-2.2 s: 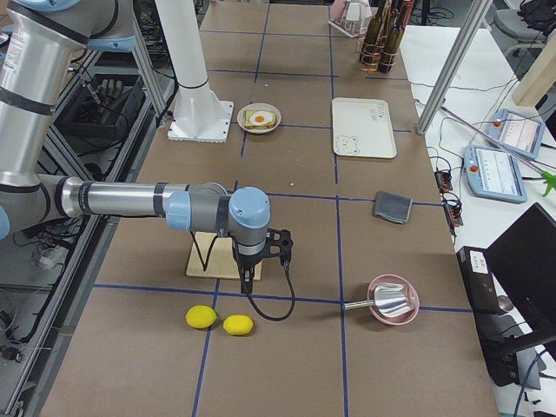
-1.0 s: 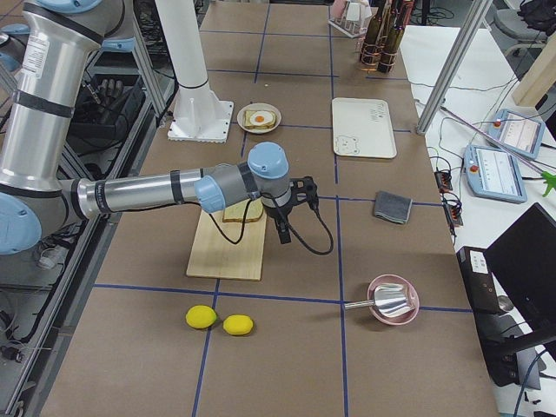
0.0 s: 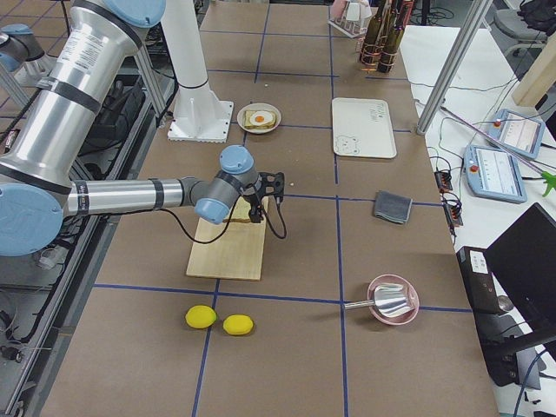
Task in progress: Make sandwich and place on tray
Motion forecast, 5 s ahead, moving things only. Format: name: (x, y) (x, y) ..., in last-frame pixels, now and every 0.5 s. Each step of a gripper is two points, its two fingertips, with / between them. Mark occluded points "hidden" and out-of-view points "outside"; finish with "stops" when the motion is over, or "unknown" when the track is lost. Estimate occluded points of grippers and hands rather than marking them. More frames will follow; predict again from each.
plain bread slice: (243, 210) (243, 210) (243, 210) (243, 210) (243, 210) (243, 205) (250, 172) (255, 143) (258, 129) (260, 115) (261, 112)
robot's right gripper: (261, 197)/(258, 219) (253, 203)/(251, 221) (250, 211)/(248, 226) (248, 213)/(246, 226) (247, 214)/(246, 223) (248, 212)/(248, 213) (250, 182)/(250, 183) (264, 142)/(264, 143) (266, 112)/(266, 113) (264, 113)/(264, 114) (264, 116)/(263, 120)

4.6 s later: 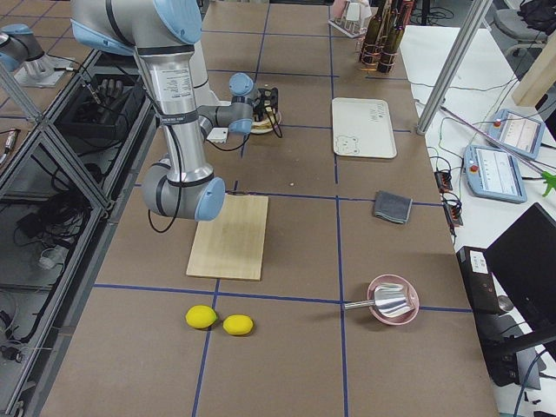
robot's left gripper: outside/(292, 2) outside/(291, 2) outside/(294, 0) outside outside (317, 19)/(306, 21) (292, 58)/(287, 59) (270, 86)/(269, 89) (267, 102)/(266, 106) (264, 106)/(264, 108) (262, 108)/(261, 108)
robot's right gripper: (264, 113)/(264, 114) (264, 115)/(264, 122) (276, 118)/(275, 134) (302, 142)/(304, 159) (306, 193)/(314, 213) (279, 244)/(287, 269) (257, 267)/(261, 296) (254, 271)/(257, 300) (254, 272)/(256, 302) stops

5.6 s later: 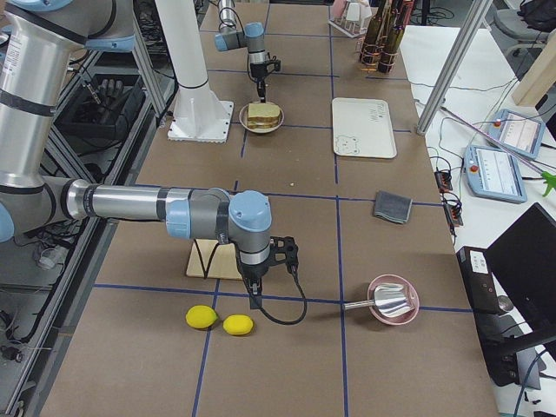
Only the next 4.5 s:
plain bread slice: (263, 110) (294, 108) (324, 106) (348, 111) (362, 115) stops
white plate with bread and fried egg: (261, 117) (293, 115) (323, 113) (346, 119) (361, 123) stops
robot's left gripper: (265, 106)/(265, 106) (307, 99)/(307, 100) (353, 101)/(353, 101) (360, 106)/(360, 106) (357, 85)/(354, 93) (343, 44)/(336, 53) (323, 10)/(316, 17) (301, 0)/(297, 7) outside/(289, 0) outside/(291, 1)

